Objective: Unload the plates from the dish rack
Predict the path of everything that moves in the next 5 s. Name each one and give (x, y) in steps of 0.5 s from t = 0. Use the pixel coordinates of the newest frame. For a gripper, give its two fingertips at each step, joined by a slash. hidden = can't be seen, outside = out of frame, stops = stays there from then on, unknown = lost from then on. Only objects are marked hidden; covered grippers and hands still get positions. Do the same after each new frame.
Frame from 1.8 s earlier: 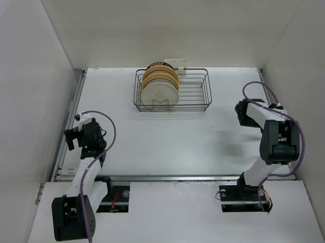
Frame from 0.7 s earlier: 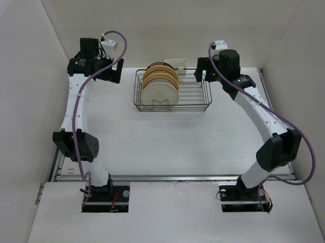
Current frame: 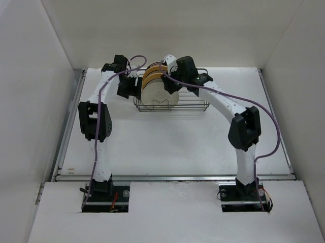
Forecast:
cream plate: (160, 95) (160, 93) (161, 77) (162, 111) (160, 144) stops
white plate with thin dark rim: (160, 92) hidden (160, 94) (160, 94) (160, 94) (160, 94) (160, 94) (160, 94) (160, 89) (164, 84) (188, 88)
robot's left gripper: (129, 98)/(140, 99) (134, 99)/(136, 99) (135, 99)/(136, 99) (132, 100)/(137, 99) (139, 84)/(145, 87) (152, 84)/(159, 90) (138, 84)/(147, 87) (128, 96)/(139, 96) (136, 101)/(137, 101) stops
robot's right gripper: (165, 88)/(171, 83) (172, 82)/(172, 82) (183, 61)/(183, 61) (176, 110)/(176, 110) (171, 135)/(177, 132) (175, 117)/(186, 112) (168, 91)/(175, 88) (164, 85)/(171, 82) (168, 84)/(168, 84) (176, 76)/(176, 76) (202, 90)/(202, 90)

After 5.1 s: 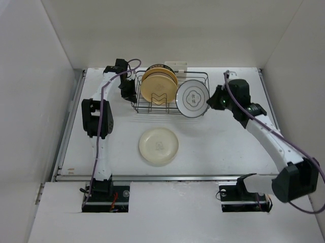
white plate with thin dark rim: (192, 99) (203, 135) (206, 139) stops
yellow plate: (158, 90) (158, 90) (158, 90) (159, 90) (161, 88) (159, 75) (153, 76) (152, 139) (159, 145) stops
robot's left gripper: (136, 102)/(137, 102) (127, 102)/(137, 102) (141, 76)/(151, 87) (155, 73)/(160, 84) (154, 77)/(155, 79) (147, 68)/(148, 70) (135, 71)/(136, 72) (138, 135)/(140, 136) (141, 130)/(151, 136) (120, 84)/(138, 89) (132, 98)/(136, 99)
robot's right gripper: (207, 101)/(207, 101) (218, 144)/(218, 144) (215, 144)/(225, 153) (221, 111)/(235, 121) (202, 95)/(217, 100) (210, 97)/(213, 98) (211, 98)/(211, 98) (210, 99)/(211, 99) (210, 100)/(211, 100) (197, 89)/(211, 89) (166, 77)/(173, 73)

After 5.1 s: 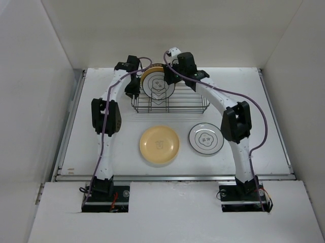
white plate with thin dark rim: (158, 86) (158, 86) (156, 85) (161, 71) (187, 87) (201, 120) (209, 139) (208, 140) (204, 137) stops
robot's left gripper: (133, 98)/(135, 98) (133, 98)/(136, 98) (133, 98)/(135, 99) (133, 99)/(135, 99) (134, 103)/(136, 103) (130, 99)/(135, 99) (140, 76)/(152, 84) (141, 71)/(152, 81) (141, 70)/(152, 80) (146, 73)/(150, 77) (144, 73)/(145, 75)
robot's right gripper: (164, 79)/(172, 75) (162, 78)/(170, 74) (168, 80)/(168, 80) (174, 69)/(174, 69) (206, 92)/(206, 92) (220, 138)/(220, 138) (219, 144)/(225, 151) (216, 143)/(226, 152) (212, 135)/(221, 142) (214, 129)/(223, 137) (214, 128)/(225, 135)

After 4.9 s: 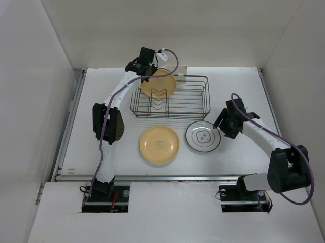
yellow plate: (158, 84) (157, 83) (155, 82) (151, 82) (150, 81) (152, 81) (154, 78) (151, 63) (157, 88) (161, 142) (159, 144)
plate with green lettered rim: (159, 82) hidden hidden hidden hidden (151, 80) stops
wire dish rack: (170, 96) (170, 97) (168, 95) (167, 95) (166, 93) (162, 93) stops
robot's left gripper: (144, 73)/(145, 75) (142, 73)/(143, 74) (140, 71)/(141, 72) (135, 75)/(137, 75) (134, 74)/(136, 75) (138, 72)/(142, 74) (138, 71)/(139, 72) (131, 60)/(133, 60) (138, 83)/(139, 83) (147, 130)/(148, 130) (144, 121)/(153, 131)
robot's right gripper: (215, 128)/(225, 135) (215, 127)/(225, 134) (215, 127)/(226, 133) (210, 107)/(224, 112) (200, 96)/(208, 98) (198, 102)/(199, 102) (197, 103)/(198, 103) (197, 104)/(198, 104) (197, 104)/(198, 105) (197, 105)/(198, 106) (195, 103)/(205, 105)

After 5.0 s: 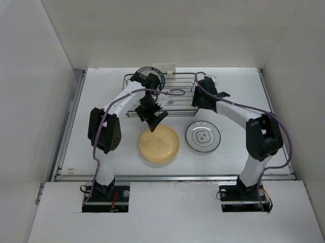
plate with green lettered rim: (149, 80) (148, 80) (146, 80) (147, 74) (154, 46) (195, 96) (204, 124) (206, 137) stops
robot's left gripper: (144, 121)/(153, 131) (112, 82)/(130, 83) (124, 99)/(125, 99) (125, 99)/(127, 99) (126, 99)/(127, 99) (128, 99)/(129, 99) (124, 101)/(135, 98) (115, 91)/(131, 89) (92, 87)/(113, 85) (55, 110)/(80, 104) (55, 121)/(80, 115)
robot's right gripper: (195, 103)/(205, 105) (171, 70)/(182, 67) (157, 83)/(162, 81) (161, 79)/(161, 79) (167, 54)/(167, 54) (207, 104)/(207, 104) (215, 146)/(215, 146) (213, 142)/(221, 151) (224, 126)/(235, 136) (281, 94)/(293, 113) (290, 105)/(301, 125)

